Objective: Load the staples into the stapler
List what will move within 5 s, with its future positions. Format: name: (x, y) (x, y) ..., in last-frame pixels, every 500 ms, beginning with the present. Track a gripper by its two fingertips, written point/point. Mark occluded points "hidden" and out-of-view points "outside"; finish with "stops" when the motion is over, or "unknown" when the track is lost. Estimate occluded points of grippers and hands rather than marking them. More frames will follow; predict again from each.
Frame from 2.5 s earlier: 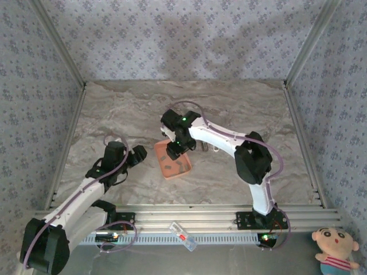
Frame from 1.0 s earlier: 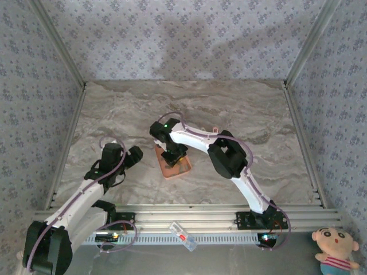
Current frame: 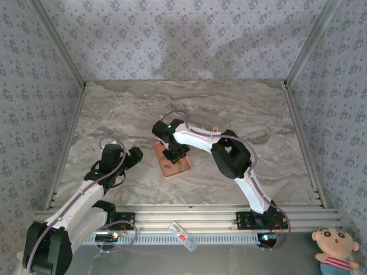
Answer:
robot's left gripper: (125, 161)/(138, 152) (130, 157)/(143, 148) (144, 151)/(159, 146) (154, 149)/(170, 145) (152, 149)/(169, 144) (149, 148)/(166, 143) stops
robot's right gripper: (177, 161)/(179, 159) (176, 157)/(179, 156) (187, 149)/(190, 149) (200, 150)/(203, 150) (204, 149)/(207, 149) (205, 141)/(208, 141) stops

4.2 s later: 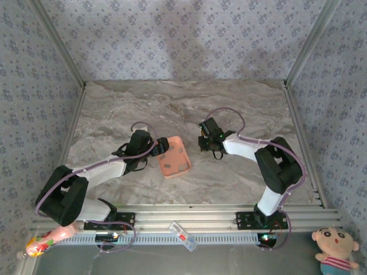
robot's left gripper: (149, 148)/(165, 142) (149, 148)/(165, 142) (149, 148)/(165, 142) (149, 148)/(165, 142) (149, 148)/(165, 142) (149, 148)/(165, 142) (149, 147)/(165, 142) (149, 147)/(165, 142) (148, 147)/(165, 142) (148, 145)/(165, 140) (141, 145)/(159, 142)

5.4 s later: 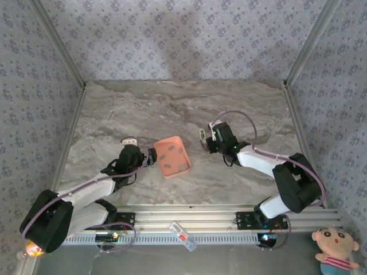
robot's right gripper: (210, 140)/(212, 140) (209, 141)/(211, 140) (206, 141)/(208, 141) (204, 139)/(206, 138) (203, 139)/(205, 139) (202, 142)/(205, 141) stops

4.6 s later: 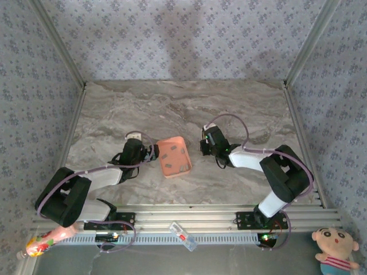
robot's left gripper: (137, 149)/(155, 147) (137, 149)/(155, 147) (137, 149)/(155, 147) (137, 149)/(155, 147) (137, 149)/(155, 147) (137, 148)/(155, 146) (134, 145)/(152, 143) (132, 146)/(150, 144) (127, 148)/(146, 145) (126, 155)/(144, 151) (125, 160)/(143, 154)
robot's right gripper: (203, 143)/(206, 142) (203, 143)/(206, 143) (204, 143)/(207, 143) (204, 142)/(206, 141) (205, 144)/(207, 144) (204, 145)/(209, 144) (207, 138)/(214, 137) (200, 150)/(207, 150) (194, 154)/(201, 153) (182, 156)/(189, 155) (166, 161)/(173, 157)

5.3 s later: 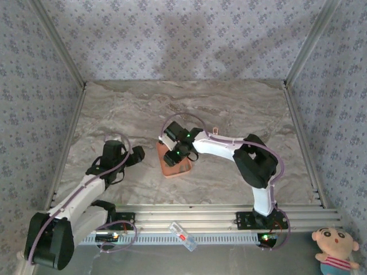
robot's left gripper: (123, 158)/(140, 151) (122, 158)/(139, 151) (122, 157)/(139, 150) (123, 156)/(139, 148) (127, 150)/(144, 144) (147, 141)/(163, 139) (151, 141)/(168, 140) (150, 142)/(167, 140) (132, 147)/(148, 140) (127, 149)/(143, 141) (127, 149)/(143, 141)
robot's right gripper: (168, 162)/(174, 157) (167, 165)/(171, 159) (167, 168)/(172, 162) (169, 166)/(172, 162) (179, 157)/(181, 155) (210, 151)/(214, 151) (225, 169)/(228, 169) (218, 162)/(224, 162) (179, 153)/(187, 149) (169, 163)/(176, 157) (170, 164)/(174, 160)

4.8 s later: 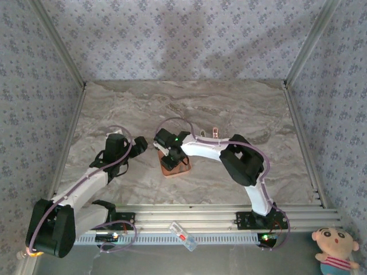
robot's left gripper: (127, 149)/(143, 141) (127, 149)/(143, 141) (138, 145)/(154, 140) (155, 146)/(172, 144) (155, 144)/(172, 142) (155, 144)/(172, 142) (155, 144)/(172, 142) (153, 145)/(171, 142) stops
robot's right gripper: (169, 166)/(175, 160) (170, 162)/(172, 160) (183, 156)/(185, 155) (221, 166)/(224, 166) (225, 173)/(228, 173) (225, 172)/(231, 172) (224, 171)/(230, 171) (223, 171)/(228, 171) (224, 172)/(227, 171) (224, 170)/(227, 170) (220, 156)/(222, 157)

